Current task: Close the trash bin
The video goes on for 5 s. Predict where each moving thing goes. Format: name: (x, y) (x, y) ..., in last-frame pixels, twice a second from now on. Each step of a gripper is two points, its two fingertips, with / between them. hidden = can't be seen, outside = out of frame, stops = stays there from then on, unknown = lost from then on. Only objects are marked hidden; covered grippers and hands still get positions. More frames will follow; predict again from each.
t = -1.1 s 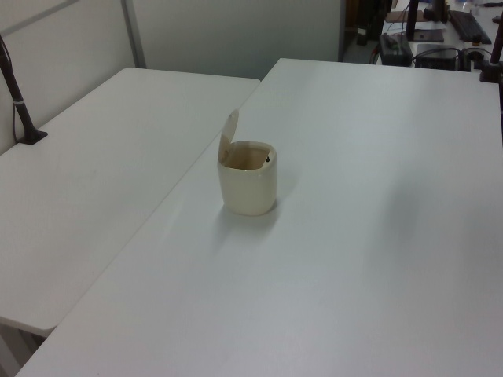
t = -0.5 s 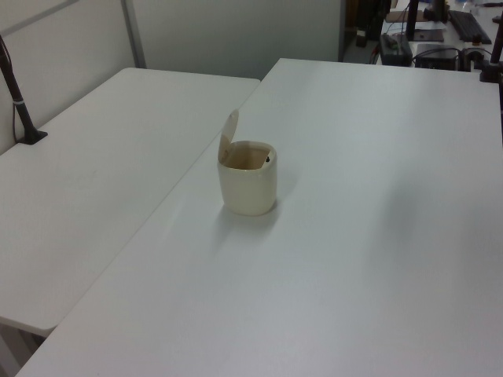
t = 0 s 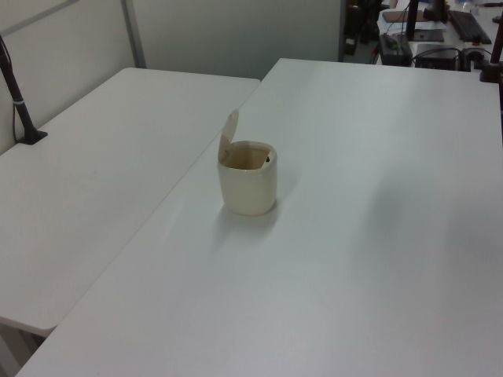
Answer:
gripper: (362, 46)/(348, 56) (308, 69)/(292, 74) (255, 84)/(255, 84) (238, 99)/(238, 98) (231, 109)/(231, 109) (230, 109)/(230, 109) (226, 98)/(225, 98) (217, 105)/(217, 105) (215, 118)/(215, 117) (220, 119)/(219, 118) (235, 124)/(235, 124)

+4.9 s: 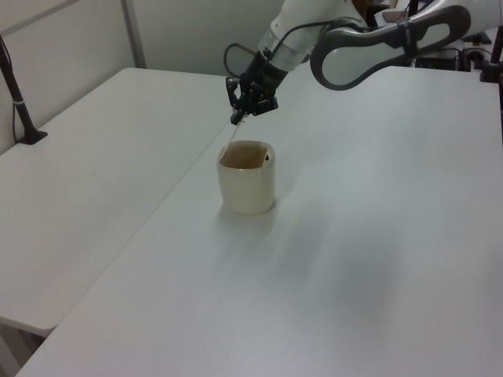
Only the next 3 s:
gripper: (233, 122)/(233, 122) (249, 139)/(248, 139) (256, 153)/(256, 153) (258, 155)/(257, 155) (268, 139)/(268, 139) (333, 79)/(320, 81) (390, 39)/(365, 47)

